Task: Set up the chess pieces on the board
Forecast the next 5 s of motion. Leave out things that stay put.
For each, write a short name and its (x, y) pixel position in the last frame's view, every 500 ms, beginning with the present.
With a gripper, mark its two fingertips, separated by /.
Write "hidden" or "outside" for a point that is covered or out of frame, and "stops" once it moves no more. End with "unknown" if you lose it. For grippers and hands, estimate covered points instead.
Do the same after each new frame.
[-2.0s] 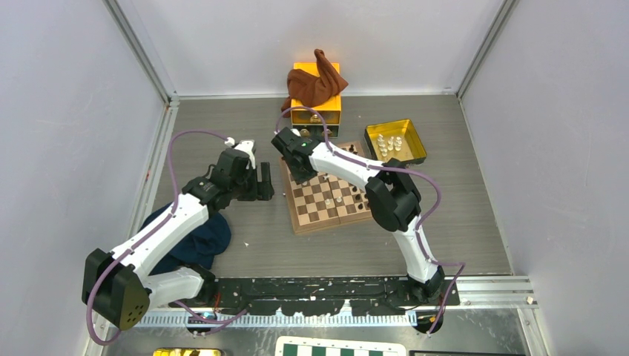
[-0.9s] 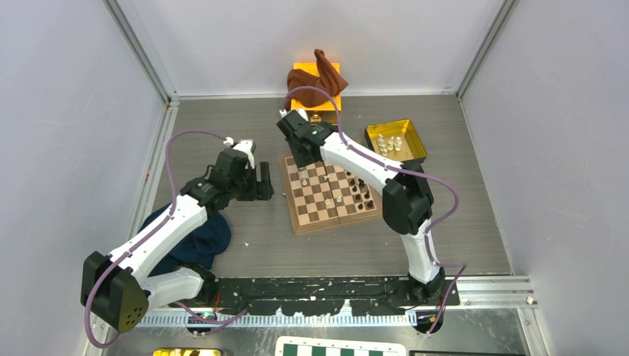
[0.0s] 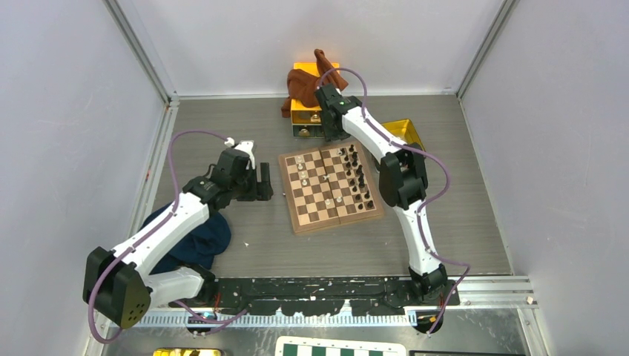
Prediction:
robot's right gripper: (332, 141)/(340, 139) (332, 145)/(340, 143) (334, 147)/(340, 146) (335, 147)/(339, 146) (336, 147)/(339, 147) (338, 147)/(341, 147) (338, 148)/(342, 148) (337, 150)/(340, 149) (337, 150)/(339, 150) stops

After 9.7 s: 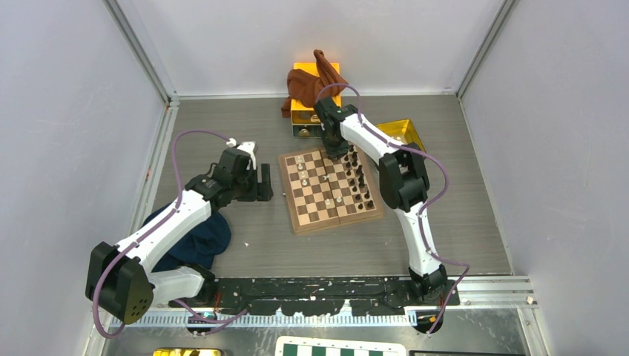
white chess pawn: hidden hidden (333, 154) (333, 154) hidden hidden hidden hidden (309, 157) (304, 159) (300, 160)
robot's left gripper: (248, 192)/(271, 193) (248, 192)/(271, 193) (248, 192)/(271, 193) (248, 192)/(271, 192) (248, 192)/(271, 192) (248, 192)/(271, 192) (250, 192)/(272, 192) (267, 168)/(287, 164) (275, 165)/(287, 153) (291, 157)/(297, 145) (298, 155)/(301, 146)
robot's right gripper: (333, 160)/(337, 159) (332, 162)/(339, 159) (329, 158)/(337, 156) (329, 159)/(334, 158) (330, 158)/(334, 156) (330, 157)/(333, 156) (331, 159)/(334, 159) (323, 156)/(326, 155) (315, 159)/(318, 158) (308, 158)/(310, 157) (303, 160)/(305, 159)

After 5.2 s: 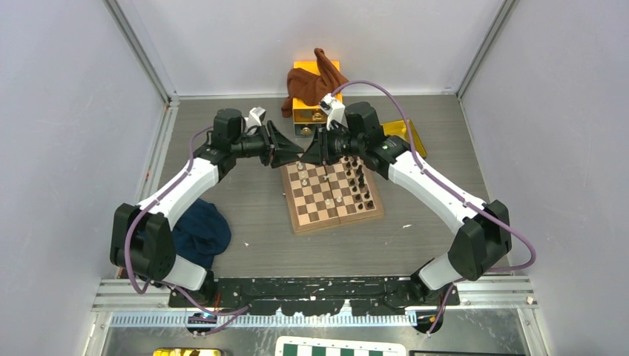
white chess pawn: (300, 159) hidden hidden hidden (300, 164) (299, 164) (298, 165) (292, 173) (292, 202) hidden hidden
robot's left gripper: (300, 158)/(304, 151) (303, 160)/(306, 155) (305, 158)/(306, 155) (305, 156)/(305, 155) (301, 159)/(302, 158) (301, 160)/(301, 159) (299, 160)/(299, 159) (289, 164)/(290, 164) (289, 194)/(291, 195) (296, 191)/(298, 191) (303, 187)/(305, 187)
robot's right gripper: (302, 159)/(304, 158) (302, 162)/(304, 161) (302, 163)/(304, 162) (302, 163)/(304, 161) (302, 164)/(305, 163) (303, 165)/(305, 163) (301, 164)/(306, 161) (310, 161)/(317, 158) (327, 159)/(335, 156) (333, 154)/(341, 151) (335, 152)/(343, 149)

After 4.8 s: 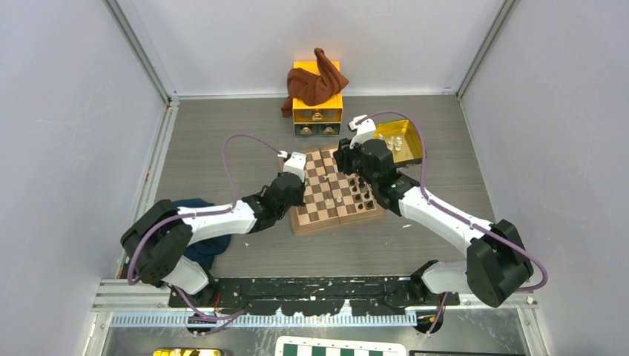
robot's left gripper: (302, 186)/(304, 187) (305, 186)/(307, 187) (307, 186)/(308, 186) (307, 185)/(309, 186) (306, 186)/(312, 187) (302, 188)/(308, 190) (289, 167)/(298, 168) (277, 171)/(287, 173) (270, 169)/(281, 173) stops
robot's right gripper: (335, 153)/(343, 150) (334, 150)/(342, 148) (333, 150)/(341, 148) (333, 151)/(341, 148) (333, 152)/(341, 149) (332, 153)/(341, 151) (321, 146)/(330, 145) (316, 157)/(323, 159) (323, 163)/(328, 166) (324, 172)/(329, 176) (324, 174)/(328, 178)

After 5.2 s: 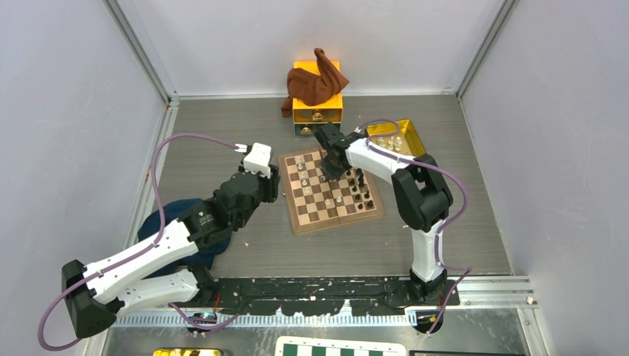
white chess pawn: (325, 178) (325, 178) hidden (302, 155) (299, 144) (298, 143) hidden hidden hidden hidden hidden
robot's left gripper: (267, 171)/(279, 175) (266, 171)/(279, 175) (267, 173)/(290, 181) (266, 158)/(288, 157) (273, 155)/(289, 149) (285, 160)/(295, 154) (291, 149)/(297, 143) stops
robot's right gripper: (326, 176)/(327, 177) (326, 175)/(327, 176) (313, 158)/(315, 159) (304, 150)/(304, 151) (302, 137)/(303, 137) (298, 136)/(298, 136) (298, 145)/(298, 145) (297, 142)/(297, 143) stops

